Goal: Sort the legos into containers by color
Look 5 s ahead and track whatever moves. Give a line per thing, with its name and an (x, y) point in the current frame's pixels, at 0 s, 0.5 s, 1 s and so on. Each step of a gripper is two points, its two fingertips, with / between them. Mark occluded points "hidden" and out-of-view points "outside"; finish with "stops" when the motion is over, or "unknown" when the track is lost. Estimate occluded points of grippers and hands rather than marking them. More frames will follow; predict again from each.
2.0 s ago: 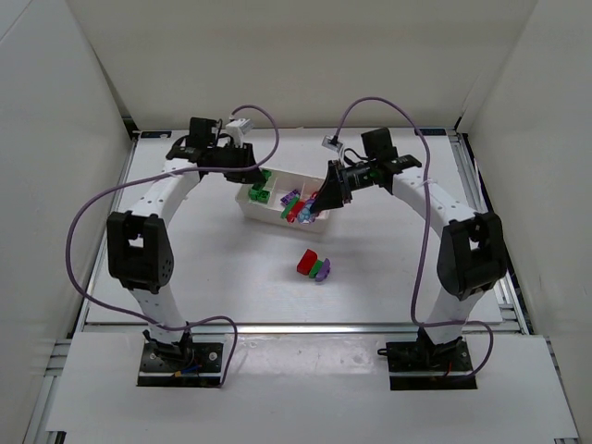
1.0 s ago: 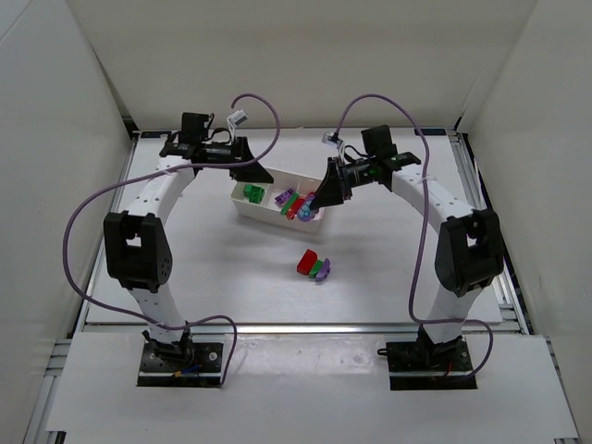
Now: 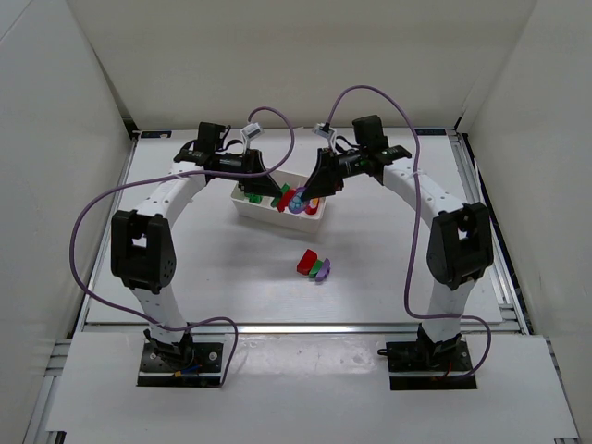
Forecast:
flat green brick: (279, 195) (260, 174) (254, 170) (250, 172) (245, 173) (240, 174) (241, 175) (246, 176) (248, 178) (246, 175) (241, 167)
long red brick: (286, 200) (267, 178) (261, 174) (257, 176) (252, 177) (247, 177) (248, 178) (253, 179) (253, 180) (255, 184) (268, 191)
purple brick with blue flower print: (297, 202) (301, 207) (304, 207) (299, 206) (290, 206) (281, 206) stops
robot's left gripper: (284, 194)/(283, 195) (274, 185)/(274, 186) (255, 165)/(257, 166) (242, 171)/(245, 172) (230, 169)/(234, 170) (234, 173)/(236, 174) (244, 173)/(244, 173) (249, 175)/(249, 174) (251, 175)/(251, 175) (251, 175)/(250, 174) (239, 161)/(239, 161)
robot's right gripper: (300, 197)/(300, 194) (302, 202)/(301, 199) (308, 204)/(307, 200) (288, 191)/(291, 186) (282, 198)/(292, 190) (277, 180)/(285, 173) (270, 170)/(272, 165) (259, 174)/(262, 171) (255, 177)/(256, 174) (255, 179)/(255, 177) (268, 191)/(267, 189)

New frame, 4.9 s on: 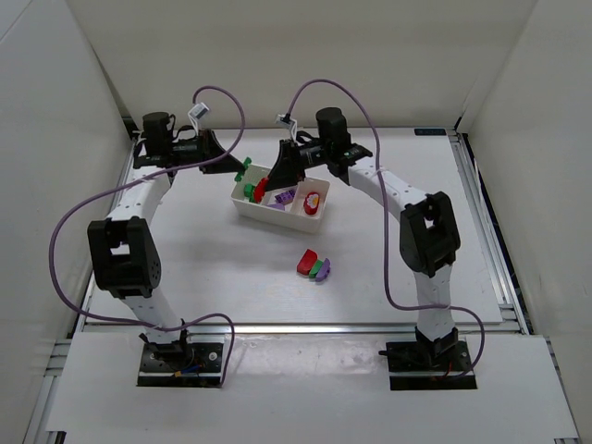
flat green brick: (242, 169) (233, 157) (235, 159) (239, 165) (247, 174) (247, 184) (249, 185) hidden hidden (250, 185) (250, 185)
long red brick: (260, 190) (299, 194) (310, 200) stops
robot's left gripper: (245, 167)/(245, 167) (235, 154)/(237, 154) (234, 157)/(240, 157) (237, 164)/(244, 165) (253, 176)/(260, 177) (246, 174)/(263, 177) (260, 164)/(272, 175) (294, 247)/(287, 270) (308, 254)/(293, 276) (311, 246)/(299, 270) (312, 248)/(300, 272)
robot's right gripper: (264, 188)/(263, 185) (297, 196)/(298, 192) (316, 199)/(321, 192) (313, 202)/(324, 187) (311, 200)/(325, 182) (314, 198)/(327, 177) (337, 255)/(343, 231) (355, 254)/(366, 230) (372, 247)/(389, 225) (377, 247)/(396, 227) (376, 247)/(395, 228)

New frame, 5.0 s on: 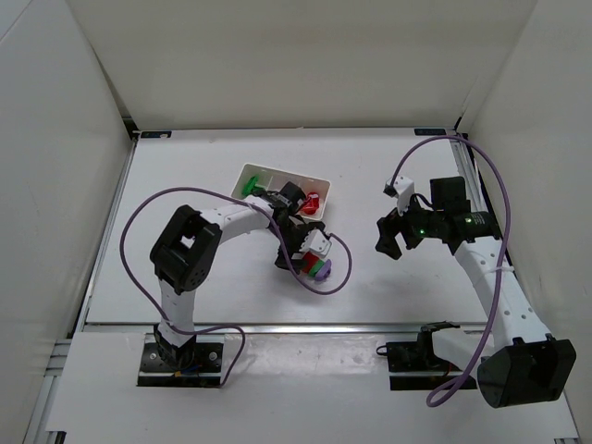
rounded red brick: (306, 261) (306, 265) (308, 265) (308, 264) (306, 261) hidden hidden hidden hidden hidden (243, 187)
thin red brick: (311, 264) (311, 268) (313, 267) (313, 267) (311, 264) hidden hidden hidden hidden hidden (248, 184)
short green brick: (315, 268) (316, 271) (318, 270) (318, 270) (317, 257) (318, 236) (319, 216) (320, 211) (319, 212) hidden (256, 179)
curved purple brick: (323, 270) (325, 272) (326, 272) (326, 272) (325, 256) (326, 234) (327, 212) (328, 207) (327, 206) (314, 184) (280, 186)
robot's left gripper: (312, 249)/(300, 273) (313, 255)/(300, 279) (318, 257)/(308, 277) (317, 258)/(309, 277) (314, 228)/(314, 250) (306, 202)/(312, 226) (306, 200)/(313, 224) (308, 196)/(315, 221) (306, 194)/(313, 219) (271, 189)/(283, 212) (232, 173)/(250, 190)
robot's right gripper: (376, 247)/(395, 228) (376, 247)/(395, 228) (376, 247)/(395, 229) (375, 248)/(394, 229) (355, 235)/(371, 228) (333, 193)/(345, 195) (323, 197)/(331, 198) (323, 199)/(329, 200) (322, 201)/(325, 201) (330, 167)/(332, 168) (276, 183)/(282, 183)

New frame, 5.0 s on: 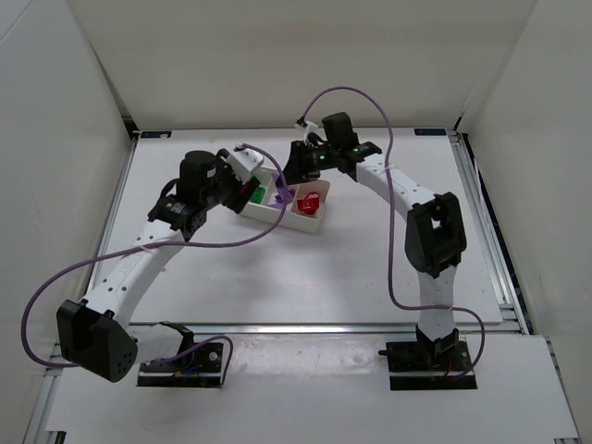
rounded red brick: (243, 187) (236, 183) (241, 185) (250, 190) (257, 192) (260, 192) (244, 198) (225, 193) (211, 186) (207, 181) (220, 170)
thin red brick: (248, 184) (240, 182) (248, 185) (255, 190) (263, 191) (265, 192) (248, 196) (229, 191) (217, 186) (213, 182) (227, 172)
short green brick: (256, 179) (247, 179) (254, 183) (261, 185) (270, 188) (273, 190) (294, 178) (289, 168) (265, 175) (251, 185) (251, 185)
curved purple brick: (280, 186) (281, 196) stops
robot's left gripper: (234, 174)/(252, 191) (223, 171)/(243, 186) (237, 176)/(254, 192) (249, 182)/(263, 197) (257, 182)/(269, 199) (258, 181)/(271, 199) (241, 190)/(256, 208) (215, 184)/(234, 196) (202, 179)/(222, 188) (199, 178)/(218, 183) (220, 169)/(228, 167)
robot's right gripper: (278, 183)/(283, 183) (278, 192)/(287, 192) (271, 186)/(282, 185) (271, 178)/(275, 179) (264, 179)/(268, 182) (263, 183)/(266, 184) (284, 171)/(286, 172) (273, 155)/(277, 155) (251, 167)/(257, 167) (238, 176)/(253, 173) (260, 182)/(274, 176)

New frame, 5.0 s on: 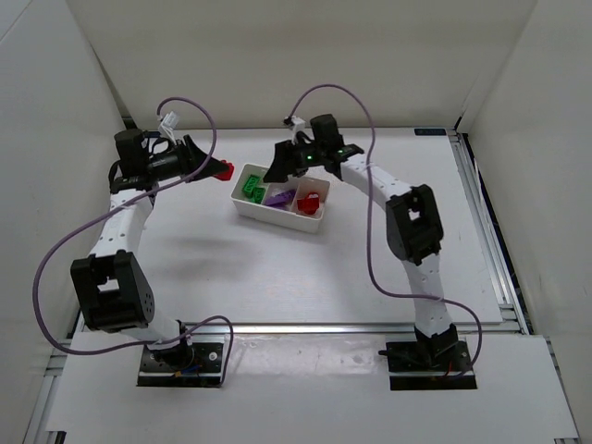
rounded red brick: (221, 169) (231, 166) (253, 179) (278, 204) (284, 209) (284, 209) (284, 209) (287, 209) (295, 208) (303, 193) (297, 183)
thin red brick: (228, 171) (237, 168) (258, 181) (282, 207) (289, 212) (289, 212) (289, 212) (291, 211) (301, 207) (309, 193) (304, 183)
robot's left gripper: (221, 168)/(228, 166) (236, 166)/(236, 161) (265, 186)/(264, 184) (285, 204)/(283, 203) (291, 208)/(288, 207) (293, 209)/(290, 208) (292, 209)/(289, 208) (293, 209)/(290, 208) (291, 204)/(287, 207) (272, 181)/(280, 199) (281, 188)/(286, 211)
robot's right gripper: (263, 180)/(277, 174) (280, 181)/(285, 157) (296, 203)/(293, 174) (306, 206)/(301, 174) (305, 222)/(295, 189) (292, 228)/(280, 197) (286, 217)/(281, 202) (289, 217)/(283, 203) (298, 217)/(294, 205) (305, 194)/(305, 186) (301, 180)/(300, 175)

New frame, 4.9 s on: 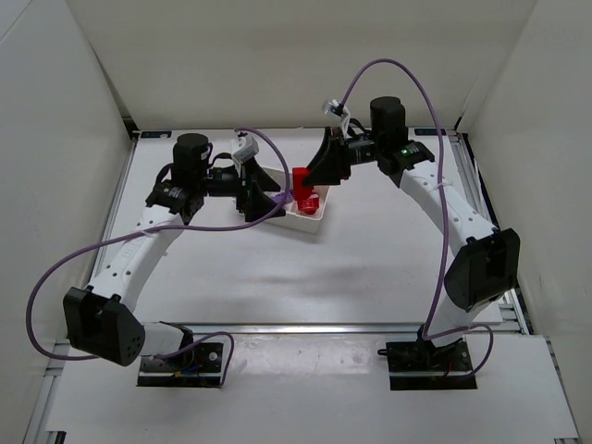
rounded red brick: (298, 183) (294, 185) (291, 186) (291, 186) (281, 186) (268, 182) (262, 180) (261, 178) (273, 177) (298, 180) (311, 194)
thin red brick: (304, 183) (301, 185) (298, 186) (298, 186) (312, 183) (316, 188) (312, 196) (312, 204) (305, 209) stops
robot's left gripper: (281, 188)/(286, 210) (286, 186)/(290, 205) (293, 186)/(294, 200) (294, 190)/(295, 197) (284, 191)/(286, 198) (270, 186)/(275, 193) (262, 186)/(267, 192) (261, 183)/(266, 189) (270, 181)/(275, 187) (298, 187)/(304, 190) (309, 193)/(315, 195)
robot's right gripper: (301, 182)/(300, 176) (294, 184)/(292, 178) (293, 187)/(290, 180) (294, 188)/(292, 181) (308, 185)/(308, 178) (312, 190)/(313, 183) (308, 195)/(311, 190) (307, 195)/(312, 187) (313, 191)/(324, 176) (344, 156)/(363, 139) (360, 165)/(381, 150)

